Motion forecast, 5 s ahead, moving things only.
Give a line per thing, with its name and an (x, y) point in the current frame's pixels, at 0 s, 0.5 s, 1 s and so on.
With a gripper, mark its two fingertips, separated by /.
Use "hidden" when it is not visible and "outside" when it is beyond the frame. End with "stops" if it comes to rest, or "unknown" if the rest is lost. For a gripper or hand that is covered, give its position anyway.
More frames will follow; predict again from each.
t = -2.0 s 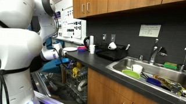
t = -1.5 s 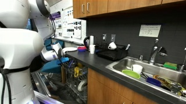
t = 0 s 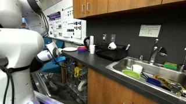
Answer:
wire dishwasher rack: (78, 70) (78, 70) (78, 70) (78, 69) (79, 69) (80, 68) stops
gripper: (66, 63)/(60, 65) (66, 65)/(59, 67) (68, 66)/(62, 69) (69, 66)/(63, 69) (72, 65)/(66, 68) (73, 65)/(67, 68) (72, 64)/(66, 68) (67, 60)/(61, 64) (61, 58)/(54, 61) (54, 57)/(45, 59) (46, 59)/(36, 60)

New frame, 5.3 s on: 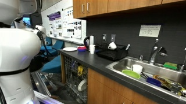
gripper: (44, 60)/(35, 61) (43, 60)/(34, 61) (44, 60)/(35, 61) (44, 60)/(34, 62) (38, 69)/(29, 70) (36, 74)/(26, 74) (33, 79)/(22, 78) (31, 80)/(20, 79) (26, 81)/(15, 80) (22, 81)/(11, 80) (17, 85)/(4, 84)

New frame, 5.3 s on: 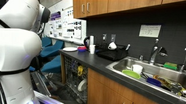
stainless steel dishwasher door: (55, 91) (55, 91) (55, 91) (55, 91) (55, 91) (55, 91) (55, 91) (55, 91) (57, 89) (60, 87) (63, 84)
gripper: (16, 85)/(4, 85) (17, 85)/(4, 86) (18, 85)/(6, 86) (21, 86)/(10, 87) (25, 85)/(15, 87) (27, 84)/(17, 87) (29, 83)/(20, 87) (30, 84)/(21, 88) (33, 81)/(25, 86) (40, 74)/(33, 79) (45, 73)/(38, 78)

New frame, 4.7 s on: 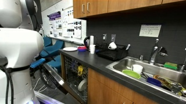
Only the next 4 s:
stainless steel dishwasher door: (61, 85) (65, 84) (68, 82) (68, 82) (72, 81) (73, 81) stops
gripper: (42, 73)/(35, 78) (49, 71)/(43, 76) (53, 68)/(48, 74) (51, 66)/(46, 71) (53, 58)/(48, 64) (50, 60)/(45, 66) (42, 62)/(34, 67) (37, 62)/(27, 66) (37, 62)/(27, 66)

